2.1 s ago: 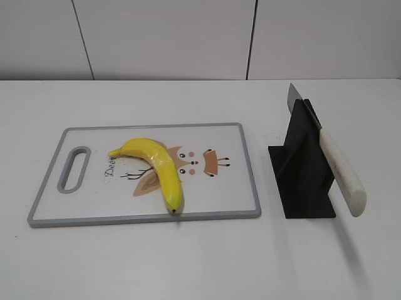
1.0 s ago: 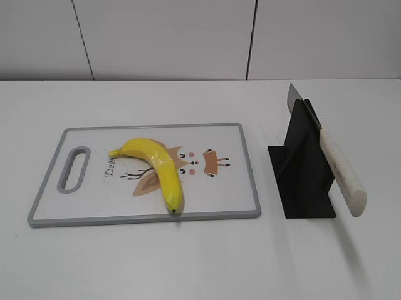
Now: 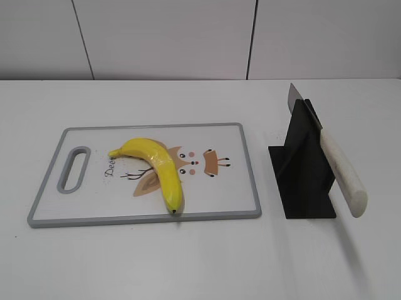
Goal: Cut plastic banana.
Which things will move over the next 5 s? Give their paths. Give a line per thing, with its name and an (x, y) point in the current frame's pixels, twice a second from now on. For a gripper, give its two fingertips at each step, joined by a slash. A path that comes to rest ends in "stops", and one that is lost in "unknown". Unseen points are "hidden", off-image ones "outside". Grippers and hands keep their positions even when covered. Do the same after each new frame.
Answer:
white-handled cleaver: (325, 145) (325, 145) (325, 145) (325, 145) (329, 142) (333, 140) (338, 110) (342, 70) (346, 30) (284, 33) (204, 73)
robot's left gripper: outside outside outside outside outside outside outside outside outside outside outside/(6, 84)
robot's right gripper: outside outside (350, 148)/(398, 139) (328, 170)/(372, 165) (331, 190)/(355, 188) (340, 183)/(355, 182) (369, 146)/(384, 145) (384, 107)/(400, 107) (387, 39)/outside (332, 39)/(338, 34) (268, 87)/(266, 80)

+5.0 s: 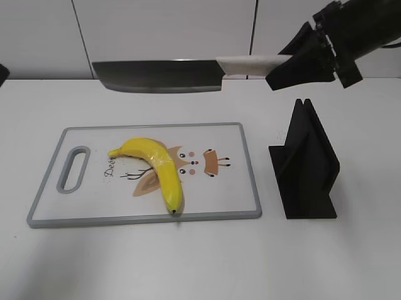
white-handled cleaver: (206, 72) (191, 86) (186, 88) (184, 84) (187, 98) (189, 118) (193, 133) (192, 94) (197, 103) (210, 73) (239, 49)
robot's left gripper: outside (95, 60)/(89, 91) (118, 89)/(111, 114) (114, 100)/(114, 100) (119, 101)/(119, 102) (129, 156)/(129, 156) (130, 160)/(130, 160) (119, 104)/(119, 104) (122, 77)/(127, 109) (25, 40)/(55, 67) outside
robot's right gripper: (270, 83)/(269, 76) (252, 86)/(249, 78) (244, 90)/(241, 81) (239, 90)/(237, 82) (244, 110)/(243, 103) (243, 154)/(241, 147) (245, 154)/(243, 148) (248, 100)/(246, 92) (250, 102)/(247, 95) (255, 80)/(257, 74) (268, 54)/(274, 52)

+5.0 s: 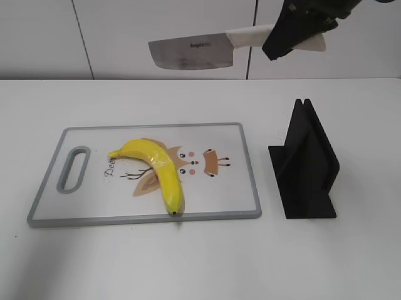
white-handled cleaver: (234, 47) (291, 64) (337, 82) (349, 102) (351, 110) (347, 112) (342, 114) (342, 125) (339, 137) (327, 149) (326, 150)
robot's right gripper: (266, 56)/(272, 54) (306, 51)/(316, 52) (357, 110)/(369, 112) (374, 126)/(387, 128) (363, 139)/(376, 140) (365, 98)/(378, 99) (355, 134)/(367, 134) (355, 153)/(368, 154) (349, 178)/(362, 179) (326, 176)/(367, 180) (333, 95)/(375, 94)

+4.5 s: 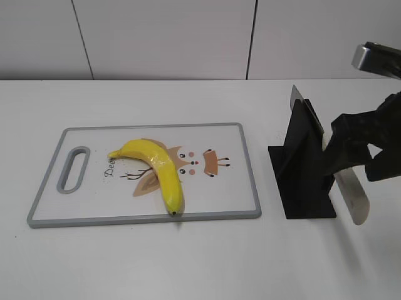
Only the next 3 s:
robot's right gripper: (325, 175)/(367, 180) (335, 91)/(377, 90) outside outside outside stops

